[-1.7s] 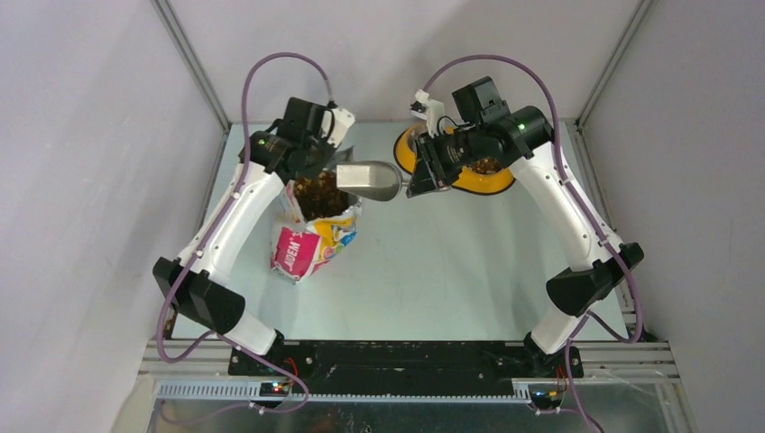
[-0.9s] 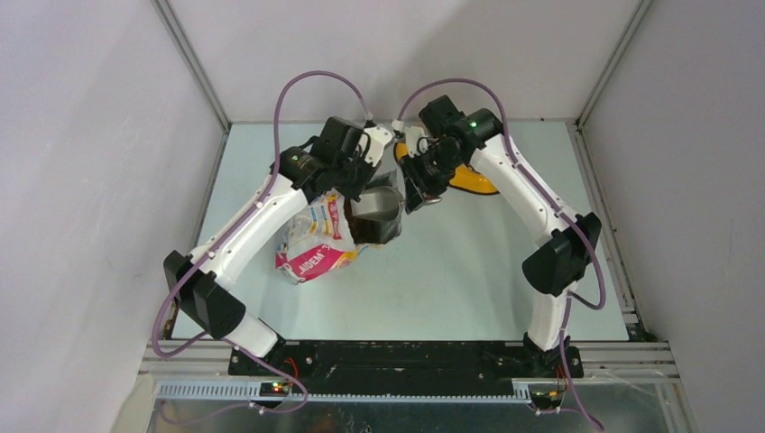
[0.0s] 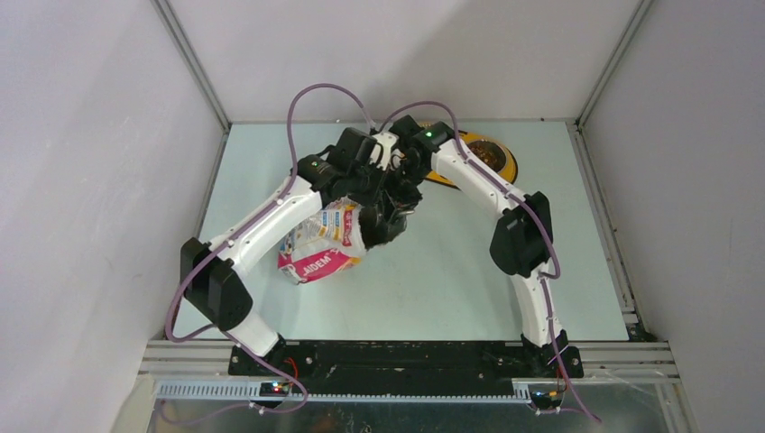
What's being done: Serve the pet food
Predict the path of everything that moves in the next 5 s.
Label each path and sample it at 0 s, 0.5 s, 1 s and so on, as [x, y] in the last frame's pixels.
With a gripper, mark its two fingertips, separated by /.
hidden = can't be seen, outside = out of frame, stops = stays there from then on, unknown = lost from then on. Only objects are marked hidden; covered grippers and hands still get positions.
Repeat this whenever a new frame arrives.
pet food bag: [336, 233] [317, 238] [313, 237] [313, 235] [313, 234] [311, 235] stops
metal scoop: [374, 214] [341, 216] [332, 215] [333, 212] [343, 209] [333, 213] [327, 210] [327, 201] [324, 214] [332, 207] [336, 200]
robot's left gripper: [379, 199]/[379, 199] [351, 198]/[351, 198] [337, 195]/[337, 195] [323, 193]/[323, 193] [325, 194]/[325, 194] [323, 193]/[324, 194] [305, 189]/[328, 204] [304, 191]/[304, 191] stops
robot's right gripper: [384, 225]/[389, 224] [347, 227]/[351, 228] [337, 227]/[339, 229] [354, 224]/[355, 226] [365, 219]/[366, 221] [343, 222]/[346, 223] [341, 218]/[345, 219] [343, 215]/[346, 217] [344, 221]/[347, 221] [357, 209]/[359, 211] [341, 227]/[343, 228]

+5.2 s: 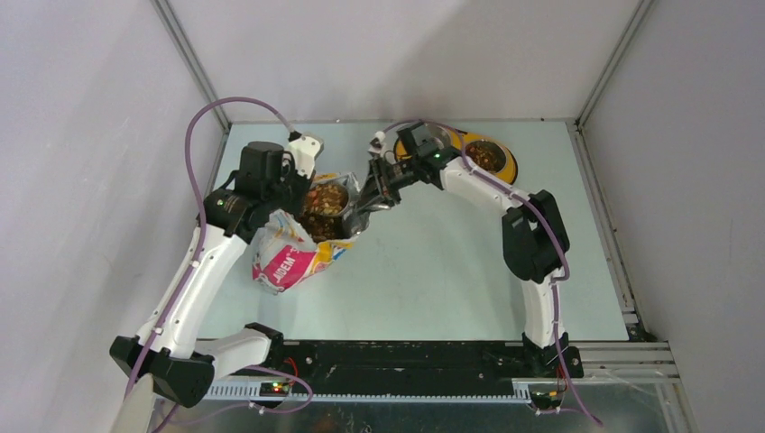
metal scoop: [335, 200] [328, 202] [335, 199] [343, 200] [348, 204] [358, 195] [374, 182] [389, 163] [402, 140] [415, 119] [429, 116]
robot's right gripper: [353, 211]/[356, 213] [346, 217]/[348, 220] [356, 209]/[358, 211] [369, 209]/[371, 211] [376, 214]/[378, 216] [387, 208]/[389, 210] [401, 197]/[403, 199] [418, 175]/[419, 178] [423, 151]/[425, 155] [432, 136]/[433, 140] [443, 133]/[444, 136]

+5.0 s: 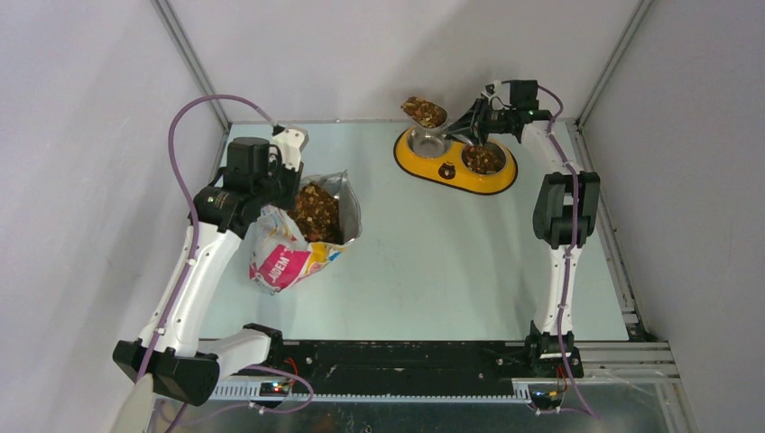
metal scoop: [430, 116] [440, 122] [447, 130] [447, 134] [445, 136] stops
robot's right gripper: [444, 133]/[445, 137] [451, 137]/[452, 140] [458, 146]/[460, 149] [457, 147]/[460, 150] stops

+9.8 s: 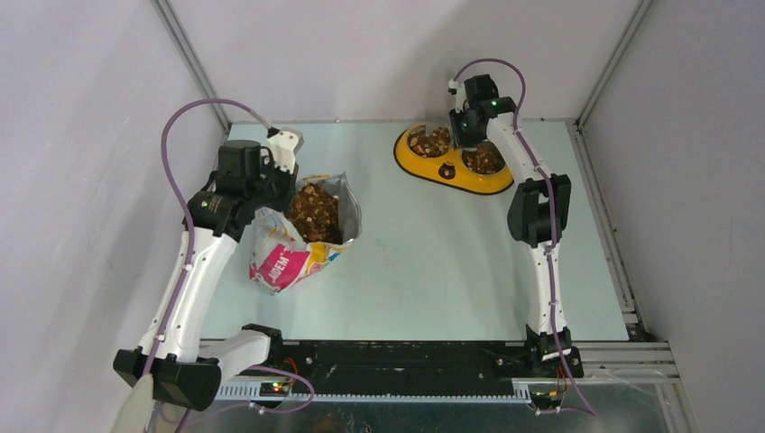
metal scoop: [439, 133] [437, 131] [437, 129] [437, 130] [436, 131] [436, 132] [438, 135] [440, 139] [449, 150] stops
robot's right gripper: [456, 148]/[461, 147] [456, 145]/[460, 143] [457, 144]/[461, 143] [458, 148]/[463, 146] [456, 146]/[460, 144] [457, 144]/[461, 141] [458, 143]/[461, 139] [463, 144]/[466, 140] [475, 154]/[479, 150] [476, 171]/[479, 167] [474, 164]/[478, 160]

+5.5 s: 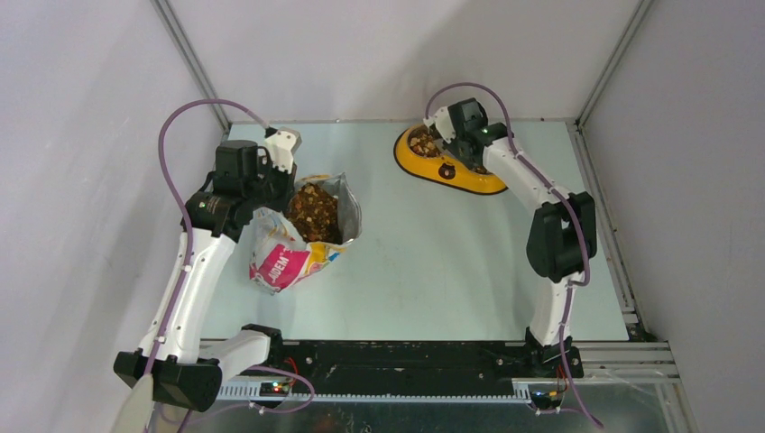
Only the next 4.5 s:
metal scoop: [448, 147] [454, 153] [458, 159] [459, 161] [459, 164] [454, 168] [447, 158] [442, 150] [457, 154] [463, 155]
robot's right gripper: [473, 160]/[477, 156] [485, 159]/[489, 154] [476, 162]/[477, 157] [472, 157]/[472, 151] [472, 162]/[472, 157] [469, 167]/[468, 162] [463, 160]/[462, 155] [458, 147]/[458, 143] [478, 152]/[478, 147] [477, 151]/[477, 147]

